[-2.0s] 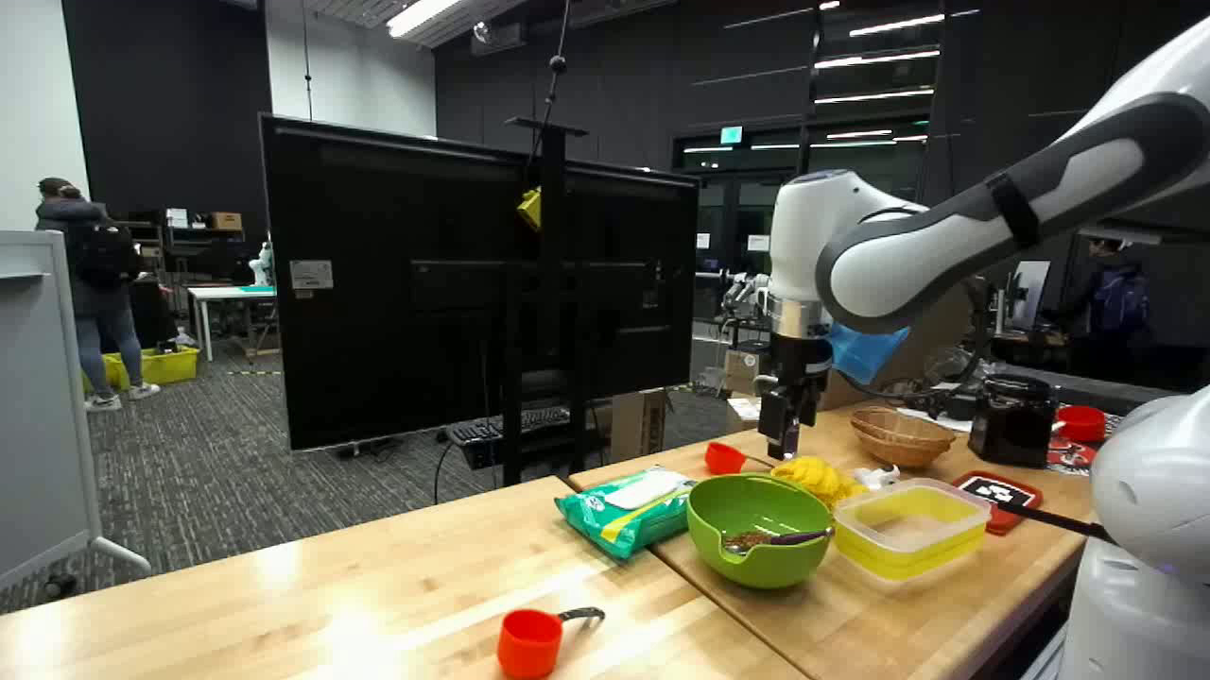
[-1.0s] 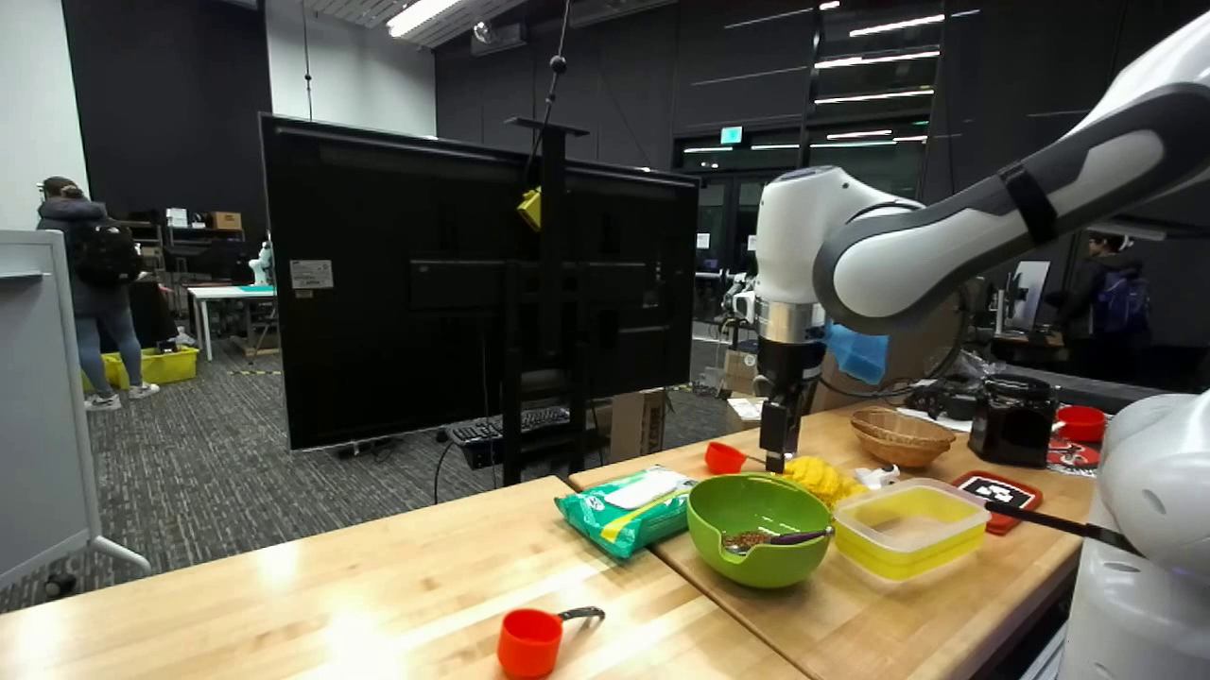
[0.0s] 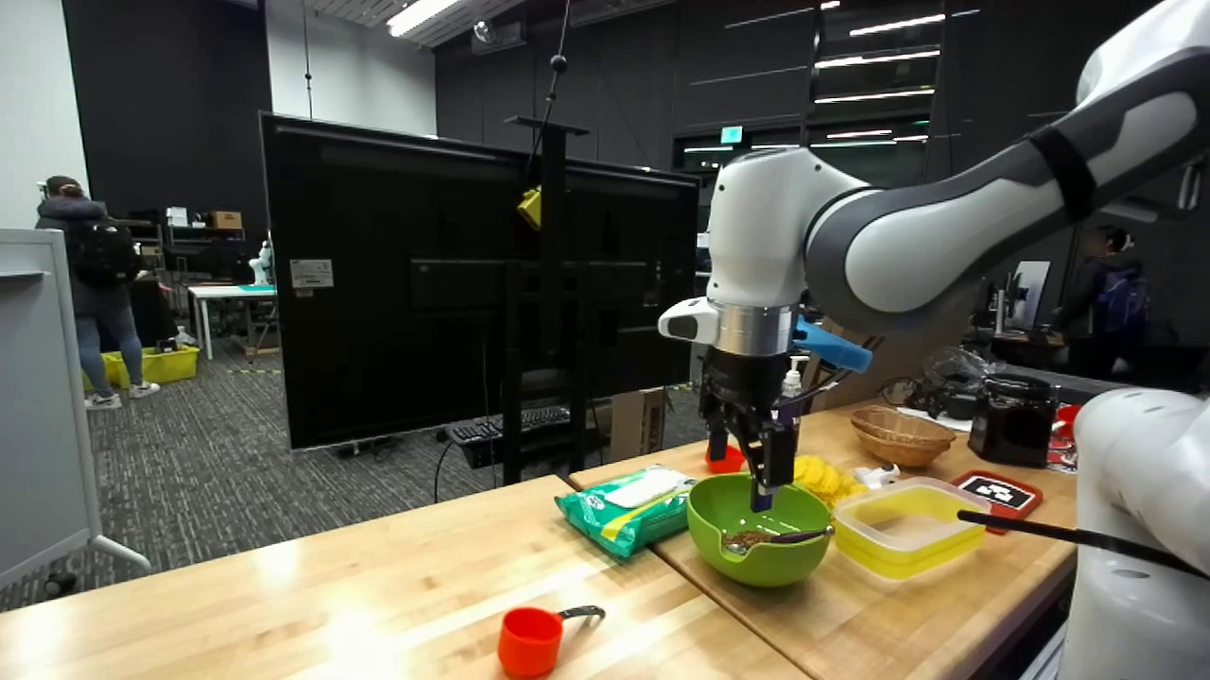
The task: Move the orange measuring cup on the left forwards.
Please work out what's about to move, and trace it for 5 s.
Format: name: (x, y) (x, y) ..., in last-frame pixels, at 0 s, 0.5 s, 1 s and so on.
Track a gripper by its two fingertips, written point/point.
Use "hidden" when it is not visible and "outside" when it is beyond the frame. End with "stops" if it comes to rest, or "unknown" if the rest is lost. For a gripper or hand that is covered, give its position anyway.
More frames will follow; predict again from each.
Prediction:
gripper: (717, 461)/(757, 505) (673, 460)/(729, 499) (631, 487)/(705, 523) (626, 504)/(703, 539) (623, 502)/(699, 534) (603, 510)/(678, 539) (590, 542)/(666, 565) (572, 564)/(649, 582) (563, 578)/(640, 592) (552, 584)/(629, 597) (549, 588)/(624, 601)

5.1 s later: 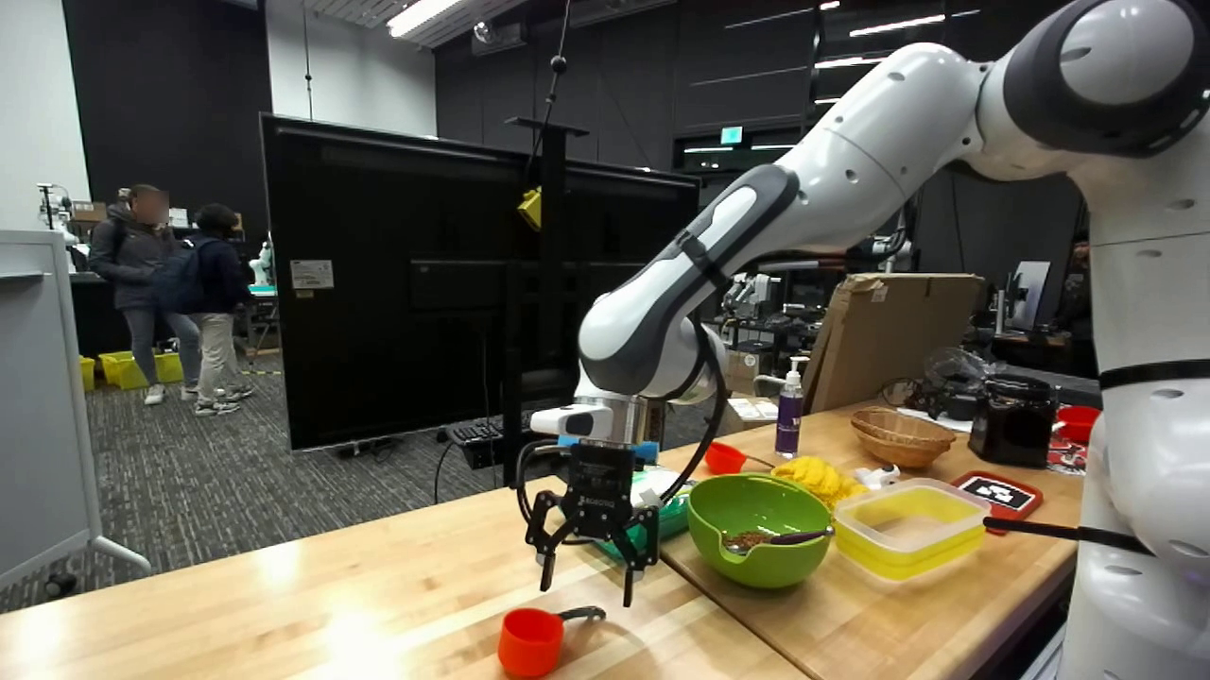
orange measuring cup with metal handle: (537, 638) (537, 638) (537, 638) (539, 644) (524, 654) (526, 662) (520, 610) (506, 507) (485, 490) (442, 522) (397, 565)
gripper: (549, 589)/(623, 602) (545, 601)/(616, 617) (538, 610)/(602, 631) (541, 613)/(568, 625) (541, 631)/(553, 636) (548, 637)/(560, 642) (550, 574)/(561, 580) (540, 491)/(546, 497) (534, 476)/(537, 482) (470, 532)/(466, 541) (442, 575)/(431, 585)

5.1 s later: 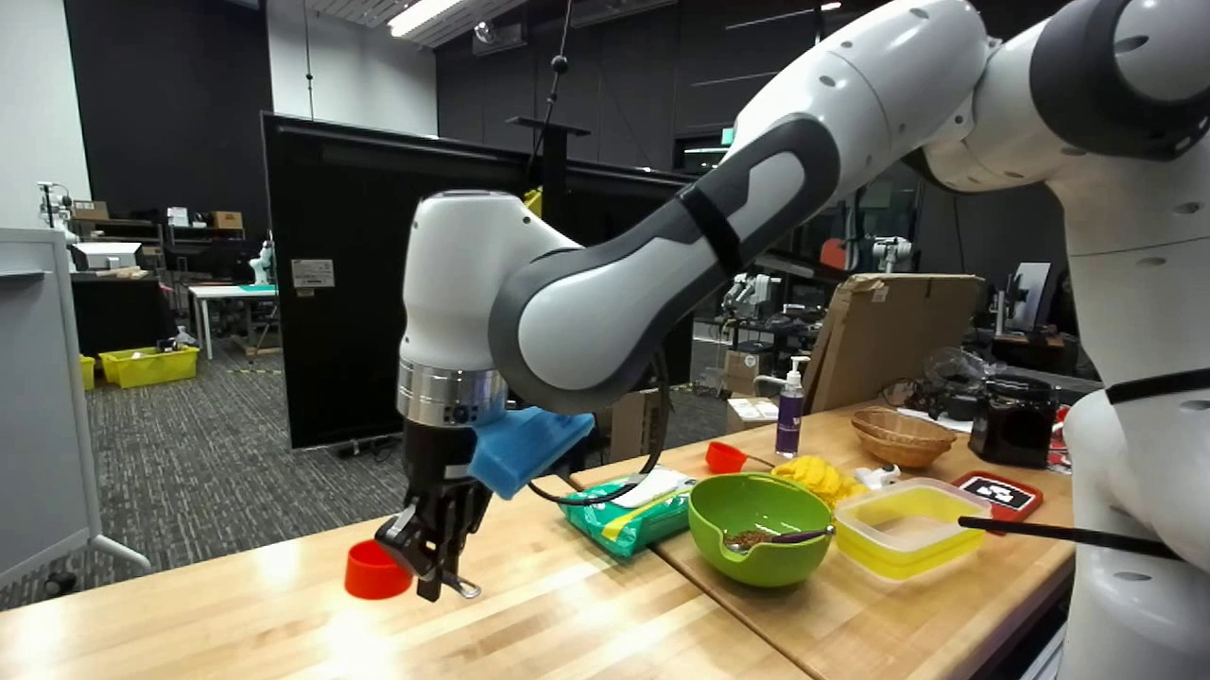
orange measuring cup with metal handle: (391, 570) (425, 604) (476, 627) (493, 626) (499, 625) (499, 624) (499, 616) (529, 590) (584, 590) (650, 604) (740, 647)
gripper: (442, 580)/(431, 590) (470, 620)/(455, 630) (520, 650)/(503, 658) (541, 651)/(524, 659) (541, 650)/(524, 658) (541, 649)/(524, 658) (540, 645)/(523, 652) (541, 623)/(523, 625) (569, 629)/(553, 625) (639, 640)/(625, 632) outside

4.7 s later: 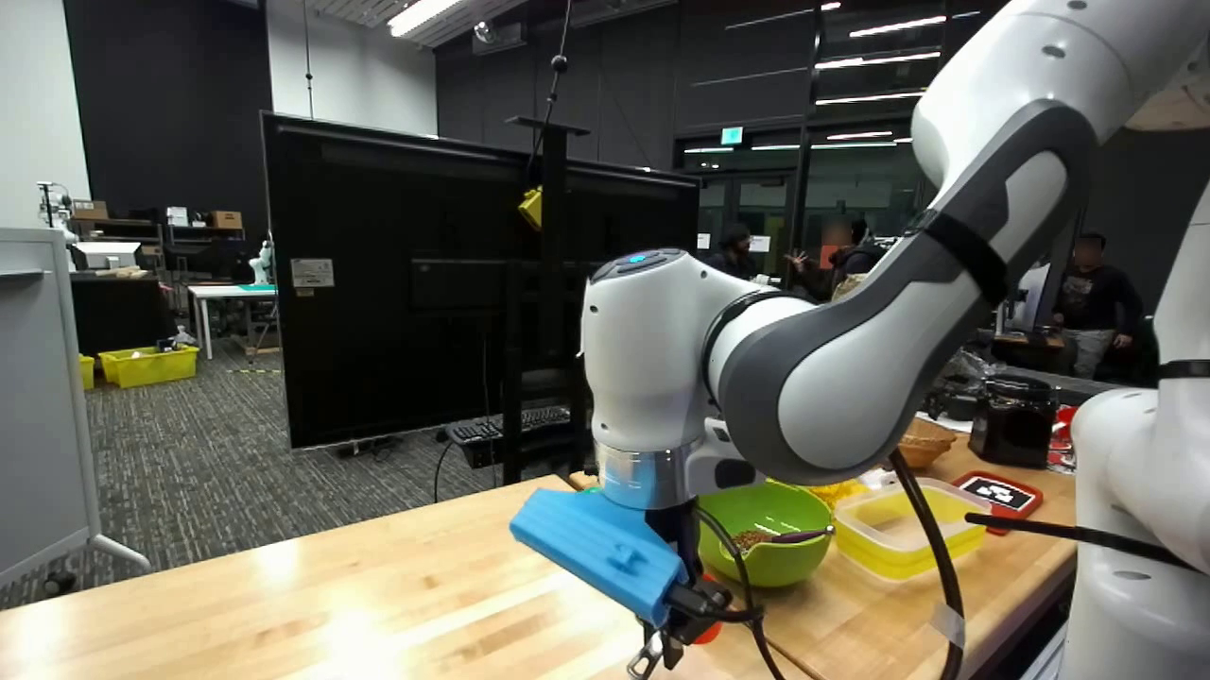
orange measuring cup with metal handle: (684, 620) (764, 657) (788, 654) (769, 654) (749, 654) (741, 653) (741, 654) (741, 654) (739, 663) stops
gripper: (668, 655)/(654, 646) outside outside/(738, 674) outside/(718, 677) outside/(701, 676) outside/(693, 674) outside/(694, 676) outside/(694, 676) outside/(691, 671) outside/(688, 645) (726, 665)/(663, 602)

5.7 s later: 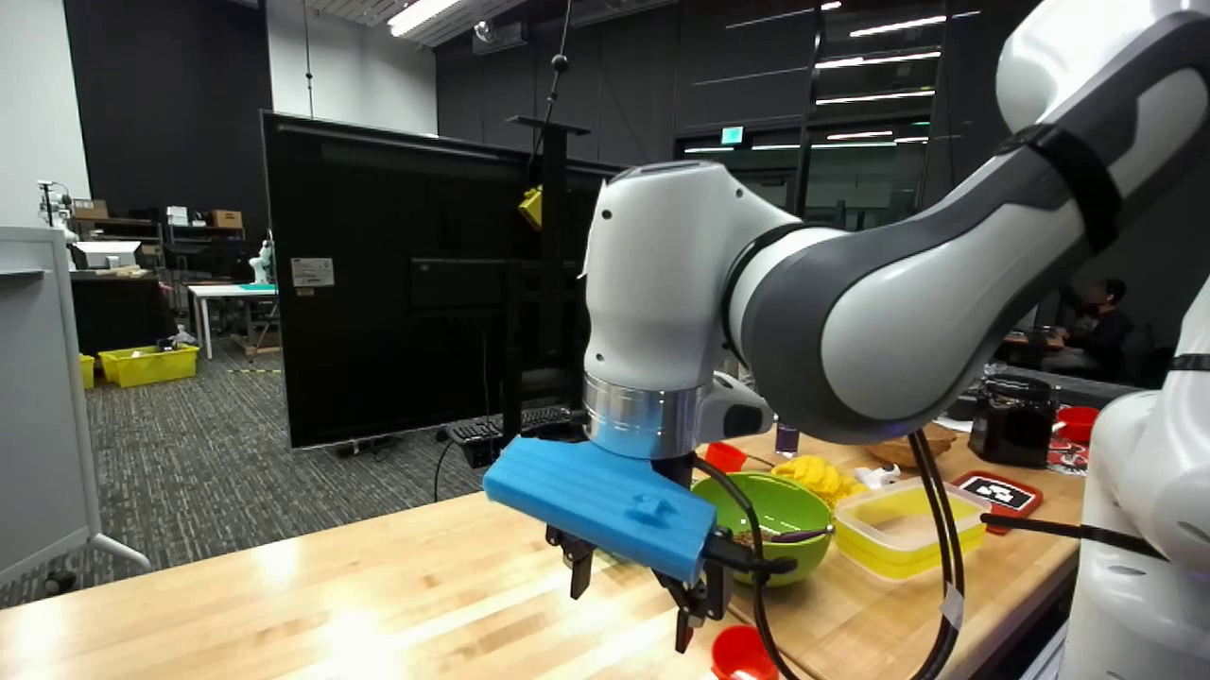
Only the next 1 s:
gripper: (677, 636)/(584, 592) (676, 587)/(575, 577) (760, 520)/(672, 535)

